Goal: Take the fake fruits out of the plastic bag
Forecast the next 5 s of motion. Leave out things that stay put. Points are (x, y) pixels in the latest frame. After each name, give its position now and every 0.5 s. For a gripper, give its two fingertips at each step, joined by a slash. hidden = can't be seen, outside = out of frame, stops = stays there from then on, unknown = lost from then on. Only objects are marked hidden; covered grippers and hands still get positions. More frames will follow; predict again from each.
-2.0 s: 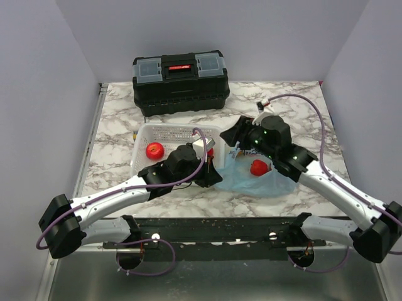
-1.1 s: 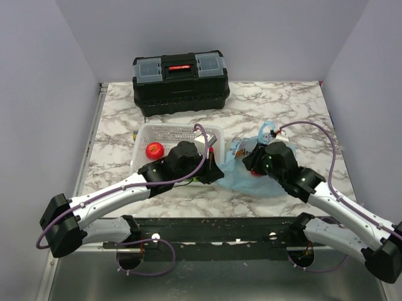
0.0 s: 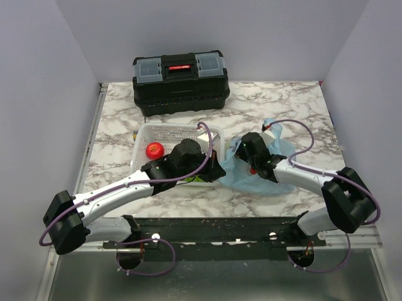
orange-yellow mango: hidden (241, 149) (240, 149) (242, 151) (246, 157) (249, 161) (243, 152) (226, 141) (210, 130) (195, 130) (184, 137)
robot's right gripper: (237, 146)/(244, 150) (236, 144)/(246, 153) (233, 142)/(244, 152) (236, 145)/(243, 152) (242, 150)/(251, 156) (249, 158)/(259, 162) (242, 147)/(251, 151) (235, 125)/(243, 129) (209, 124)/(216, 127) (188, 131)/(196, 132) (180, 137)/(189, 137)

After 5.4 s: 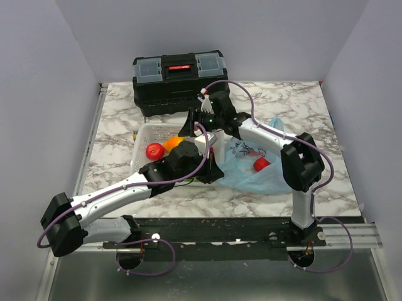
small red fruit: (262, 165) hidden hidden hidden hidden (263, 169) (260, 169) (257, 164) (251, 149) (233, 138) (210, 132)
robot's right gripper: (179, 136)/(190, 137) (198, 134)/(211, 134) (238, 150)/(250, 151) (248, 166)/(260, 172) (265, 173)/(276, 182) (255, 156)/(272, 164) (254, 163)/(270, 169) (254, 162)/(265, 166) (249, 144)/(259, 148) (229, 133)/(238, 136) (206, 131)/(214, 132)

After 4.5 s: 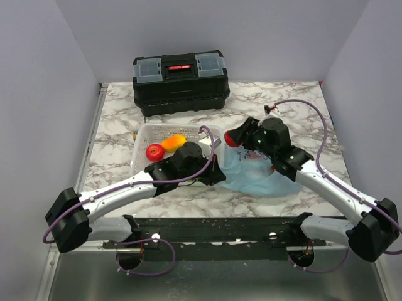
small red fruit: (232, 138) (210, 132) (192, 138) (182, 143) (177, 148) (173, 152) (171, 154) (171, 154) (171, 154) (171, 154) hidden
robot's left gripper: (226, 177)/(226, 177) (226, 177)/(226, 177) (226, 177)/(226, 177) (226, 177)/(226, 177) (225, 178)/(225, 178) (225, 178)/(225, 178) (226, 178)/(226, 178) (226, 178)/(226, 178) (226, 178)/(226, 178) (219, 170)/(219, 170) (212, 162)/(213, 162)
robot's right gripper: (230, 133)/(239, 136) (206, 130)/(215, 132) (189, 138)/(197, 139) (176, 142)/(183, 142) (172, 148)/(182, 148) (172, 147)/(185, 145) (202, 133)/(219, 132) (238, 159)/(254, 160) (260, 170)/(272, 178) (255, 162)/(272, 169) (265, 167)/(279, 177)

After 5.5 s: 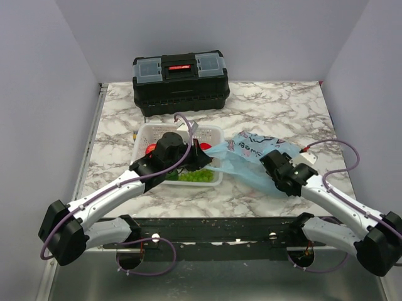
bunch of red lychees: hidden (277, 168) (270, 163) (268, 162) (269, 164) (269, 166) (278, 167) (279, 167) (273, 164) (264, 160) (255, 162)
light blue plastic bag: (259, 162) (263, 161) (261, 159) (261, 159) (262, 160) (263, 161) (269, 163) (270, 162) (267, 161) (263, 159) (261, 159)
robot's left gripper: (211, 158)/(211, 158) (220, 174)/(220, 174) (225, 180)/(225, 180) (225, 179)/(225, 179) (226, 177)/(226, 177) (226, 176)/(226, 176) (225, 177)/(225, 177) (225, 177)/(225, 177) (226, 177)/(226, 177) (226, 177)/(226, 177) (227, 174)/(227, 174)
robot's right gripper: (276, 170)/(288, 181) (272, 165)/(280, 172) (260, 157)/(265, 160) (277, 155)/(285, 162) (259, 155)/(264, 157) (257, 161)/(261, 163) (271, 158)/(284, 166) (270, 162)/(280, 167) (270, 159)/(276, 162) (261, 151)/(267, 154) (246, 164)/(251, 167)

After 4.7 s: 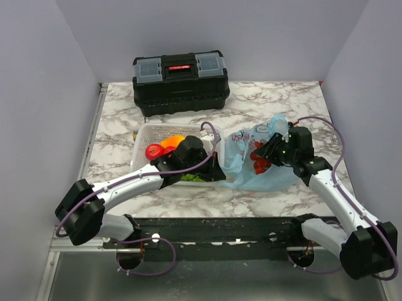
bunch of red lychees: (261, 158) (252, 161) (252, 146) (255, 137) (254, 127) (230, 131) (189, 139) (158, 156) (153, 163) stops
robot's left gripper: (226, 177)/(226, 177) (227, 172)/(227, 172) (229, 176)/(229, 176) (229, 180)/(229, 180) (222, 172)/(232, 177) (197, 153)/(212, 163) (156, 142)/(174, 153) (141, 142)/(161, 152) (139, 144)/(159, 153) (142, 144)/(162, 153) (145, 143)/(165, 152)
robot's right gripper: (256, 152)/(261, 155) (247, 162)/(252, 164) (248, 138)/(251, 140) (254, 128)/(255, 129) (253, 117)/(255, 118) (243, 114)/(245, 115) (189, 132)/(192, 132) (151, 155)/(155, 155) (146, 169)/(151, 169) (147, 170)/(158, 169) (168, 153)/(182, 149)

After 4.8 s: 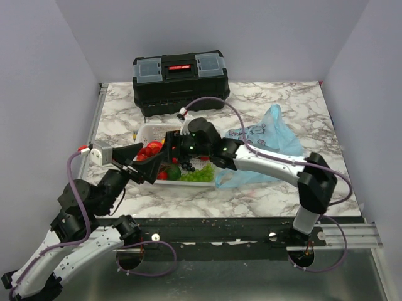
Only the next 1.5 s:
robot's left gripper: (144, 143)/(164, 153) (144, 141)/(166, 150) (129, 135)/(153, 142) (114, 133)/(140, 140)
robot's right gripper: (155, 159)/(168, 156) (210, 141)/(229, 139) (282, 134)/(303, 137) (288, 137)/(310, 141)

